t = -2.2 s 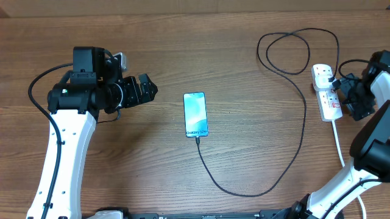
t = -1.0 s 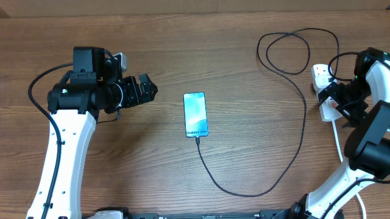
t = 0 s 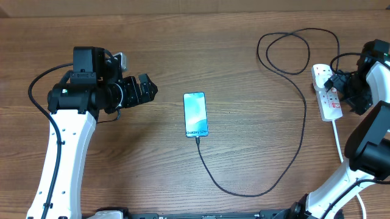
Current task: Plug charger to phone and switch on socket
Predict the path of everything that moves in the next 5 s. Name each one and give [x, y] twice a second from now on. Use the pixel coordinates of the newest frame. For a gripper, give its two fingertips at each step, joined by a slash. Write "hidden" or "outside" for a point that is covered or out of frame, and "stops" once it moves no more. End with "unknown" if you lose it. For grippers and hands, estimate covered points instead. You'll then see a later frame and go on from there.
robot's left gripper: [129, 98]/[156, 89] [128, 98]/[155, 89] [128, 98]/[155, 89] [123, 100]/[151, 91] [134, 84]/[163, 79] [156, 86]/[182, 88] [153, 106]/[178, 113] [145, 121]/[171, 126] [139, 129]/[165, 132] [128, 129]/[156, 133] [127, 129]/[155, 133]

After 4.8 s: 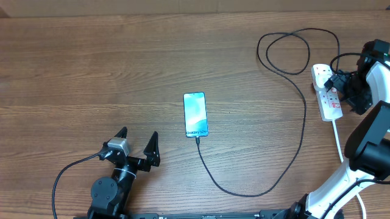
robot's right gripper: [329, 89]/[352, 108] [329, 89]/[352, 108] [329, 89]/[352, 108] [329, 89]/[352, 108] [329, 89]/[352, 108] [329, 89]/[352, 108] [331, 62]/[355, 82] [319, 55]/[344, 74] [300, 55]/[325, 71] [289, 84]/[315, 99] [285, 105]/[310, 120]

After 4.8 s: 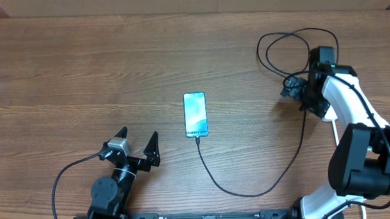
robot's right gripper: [286, 97]/[312, 111] [284, 119]/[310, 133] [288, 117]/[315, 133] [290, 114]/[317, 130] [298, 111]/[326, 127] [299, 105]/[326, 122] [276, 114]/[298, 125] [269, 129]/[291, 139] [269, 133]/[291, 141] [270, 135]/[291, 143] [272, 130]/[295, 136]

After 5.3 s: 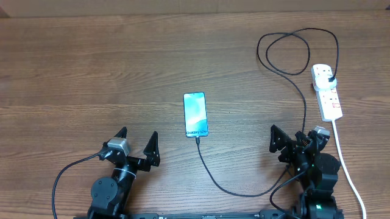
robot's right gripper: [274, 128]/[297, 133] [265, 128]/[291, 124] [267, 128]/[294, 121] stops

